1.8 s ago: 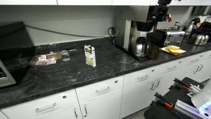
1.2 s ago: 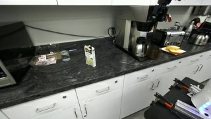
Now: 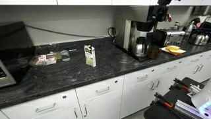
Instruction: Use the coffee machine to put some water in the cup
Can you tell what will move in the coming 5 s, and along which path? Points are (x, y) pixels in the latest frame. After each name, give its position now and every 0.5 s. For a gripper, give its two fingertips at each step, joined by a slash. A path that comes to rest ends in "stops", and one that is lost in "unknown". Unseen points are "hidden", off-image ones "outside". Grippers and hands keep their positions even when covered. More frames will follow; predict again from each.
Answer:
gripper: (159, 22)/(153, 22) (159, 22)/(153, 22) (159, 22)/(153, 22) (167, 25)/(159, 25) (170, 24)/(161, 25) (171, 23)/(161, 24) (185, 22)/(171, 22) (188, 23)/(173, 23) (186, 22)/(172, 22) (184, 22)/(171, 19) (184, 22)/(171, 19)

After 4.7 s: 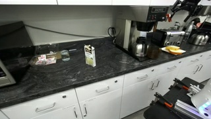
gripper: (184, 22)/(171, 19) (184, 22)/(171, 19) (186, 21)/(173, 16) (185, 24)/(173, 17) (185, 23)/(173, 17) (185, 24)/(174, 17) (185, 26)/(175, 18) (183, 25)/(175, 17) (181, 25)/(175, 16) stops

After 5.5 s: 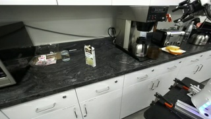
gripper: (174, 22)/(172, 12) (173, 22)/(172, 12) (173, 22)/(172, 12) (167, 18)/(169, 10) (164, 16)/(168, 10) (163, 20)/(170, 14) (164, 21)/(171, 16) (172, 19)/(180, 15) (173, 18)/(181, 13) stops

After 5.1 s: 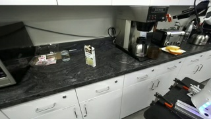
gripper: (173, 18)/(181, 13) (171, 20)/(179, 15) (168, 20)/(175, 15) (166, 21)/(170, 18) (166, 21)/(169, 19) (166, 21)/(169, 19) (167, 21)/(169, 19) (168, 20)/(170, 18) (168, 19)/(170, 17) stops

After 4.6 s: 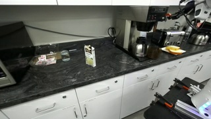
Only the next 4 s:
gripper: (168, 19)/(170, 17) (168, 19)/(171, 17) (168, 18)/(171, 16) (168, 17)/(171, 15) (168, 16)/(171, 14) (168, 17)/(171, 15) (168, 18)/(171, 16) (167, 22)/(174, 16) (167, 21)/(174, 15)

